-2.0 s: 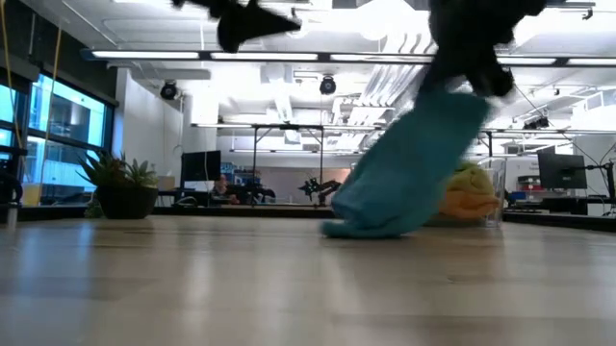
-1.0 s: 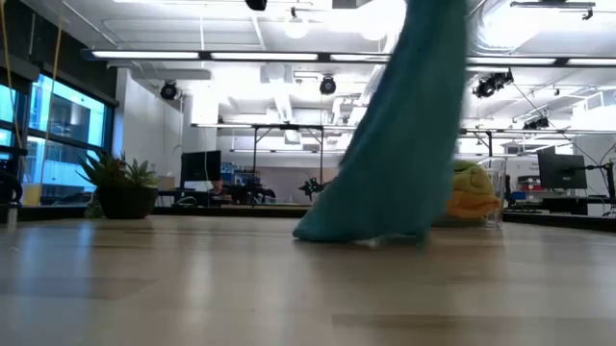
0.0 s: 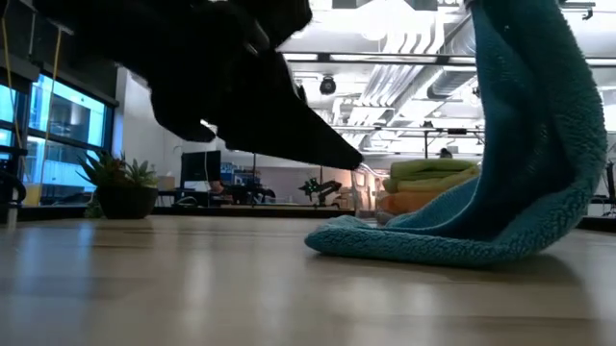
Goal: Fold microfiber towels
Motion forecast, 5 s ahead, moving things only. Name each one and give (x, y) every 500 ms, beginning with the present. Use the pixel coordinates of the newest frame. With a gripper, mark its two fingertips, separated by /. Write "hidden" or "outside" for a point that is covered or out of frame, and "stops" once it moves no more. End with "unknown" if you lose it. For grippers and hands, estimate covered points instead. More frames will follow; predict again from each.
teal microfiber towel: (505, 168) (500, 165) (500, 160) (499, 160) (493, 159) (485, 156) (398, 146) (326, 115) (297, 106) (300, 119) (284, 138)
robot's left gripper: (356, 161)/(360, 167) (391, 212)/(397, 220) (362, 230)/(362, 246) (371, 220)/(374, 232) (365, 233)/(366, 244) (366, 221)/(366, 221) (332, 89)/(332, 89) (265, 1)/(265, 1) outside (200, 41)/(200, 41) (198, 62)/(198, 62)
robot's right gripper: outside outside outside outside outside outside outside outside outside (379, 11)/(379, 11) (367, 49)/(367, 49)

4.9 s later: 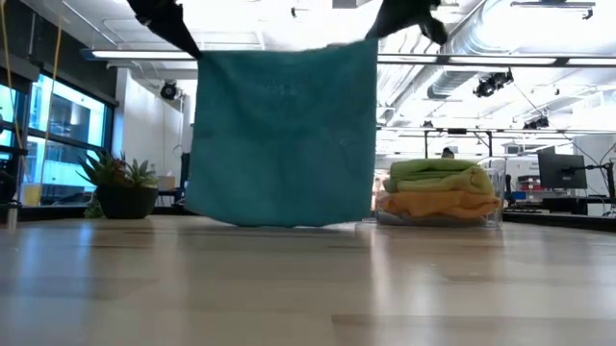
teal microfiber towel: (282, 136) (290, 142) (282, 150) (270, 159) (281, 152) (308, 202) (325, 208) (346, 213) (357, 216) (343, 223) (322, 234)
robot's left gripper: (199, 57)/(199, 57) (185, 75)/(185, 75) (135, 119)/(135, 119) (67, 113)/(67, 113) outside (139, 143)/(139, 143) (186, 163)/(186, 163) (192, 163)/(192, 163) (194, 162)/(197, 161) (190, 158)/(191, 155) (182, 160)/(183, 157)
robot's right gripper: (369, 37)/(369, 37) (372, 53)/(372, 53) (396, 78)/(396, 78) (440, 87)/(440, 87) (525, 43)/(525, 43) (453, 131)/(453, 131) (450, 148)/(450, 148) (443, 147)/(443, 147) (442, 147)/(442, 147) (433, 145)/(437, 148) (473, 151)/(503, 167)

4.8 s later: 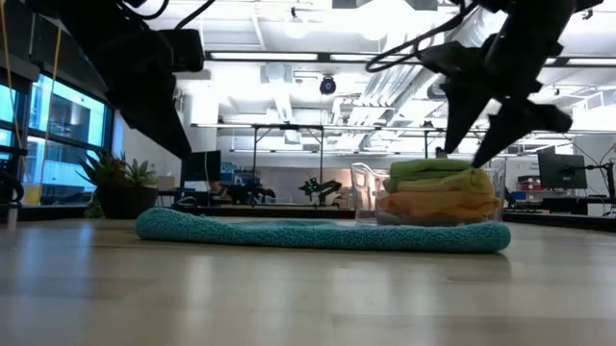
teal microfiber towel: (322, 234) (322, 234) (322, 234) (322, 234) (322, 234) (363, 234) (472, 234) (451, 229) (431, 225) (418, 223) (417, 226)
robot's left gripper: (188, 158)/(189, 155) (164, 185)/(162, 178) (148, 199)/(146, 194) (142, 201)/(139, 198) (162, 168)/(163, 163) (180, 137)/(183, 129) (184, 128)/(188, 118) (190, 122)/(195, 111) stops
robot's right gripper: (444, 154)/(468, 166) (490, 171)/(529, 198) (461, 217)/(505, 243) (441, 231)/(489, 253) (425, 229)/(470, 250) (468, 261)/(470, 262) (562, 238)/(562, 238) (549, 187)/(549, 187) (420, 182)/(420, 182) (413, 194)/(413, 194) (408, 191)/(412, 193)

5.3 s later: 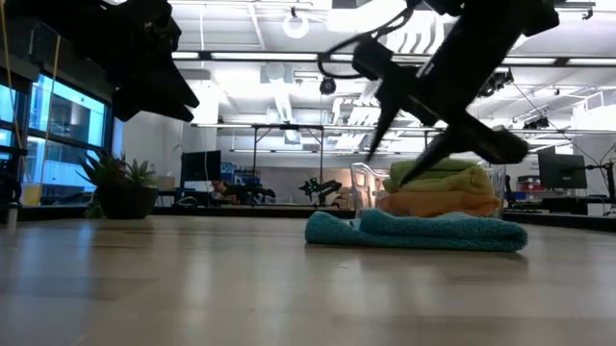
teal microfiber towel: (417, 231) (417, 231) (417, 231) (417, 231) (417, 231) (415, 229) (425, 220) (423, 168) (407, 106) (409, 111) (452, 154)
robot's left gripper: (193, 119)/(198, 108) (193, 118)/(199, 107) (195, 120)/(200, 109) (194, 132)/(200, 120) stops
robot's right gripper: (372, 168)/(398, 187) (400, 151)/(432, 170) (516, 170)/(557, 185) (486, 185)/(535, 218) (446, 216)/(496, 250) (436, 230)/(477, 256) (464, 235)/(465, 235) (445, 113)/(445, 113) (412, 60)/(412, 60) (410, 64)/(410, 64) (445, 136)/(445, 136)

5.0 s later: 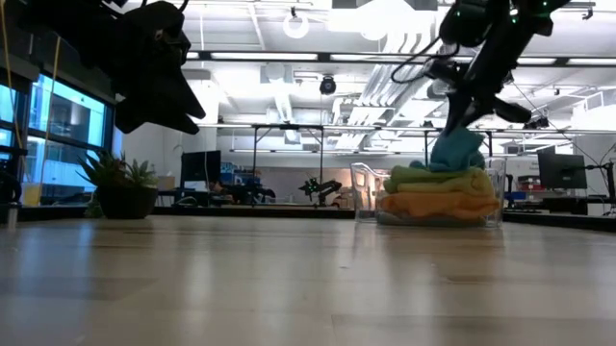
teal microfiber towel: (452, 154) (427, 140) (383, 125) (415, 144) (441, 159) stops
robot's left gripper: (198, 132)/(204, 120) (198, 132)/(204, 120) (197, 132)/(204, 120) (198, 132)/(204, 120) (198, 132)/(205, 120) (198, 132)/(205, 120) (235, 50)/(237, 30) outside outside outside (168, 2)/(168, 2)
robot's right gripper: (445, 136)/(445, 136) (419, 115)/(419, 115) (394, 89)/(394, 89) (448, 143)/(448, 143) (460, 149)/(460, 149) (462, 148)/(477, 156) (445, 76)/(464, 90) outside outside outside outside

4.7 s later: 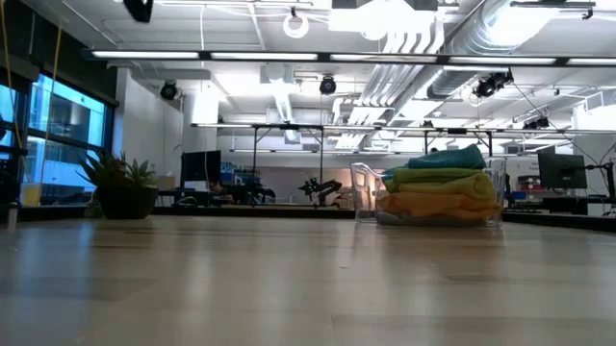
robot's left gripper: outside (156, 18)/(156, 18) (148, 66)/(148, 66) (146, 66)/(146, 66) (146, 66)/(146, 66) (148, 68)/(148, 68) stops
robot's right gripper: outside outside outside outside (482, 16)/(482, 16) (504, 27)/(504, 27) (497, 78)/(497, 78) stops

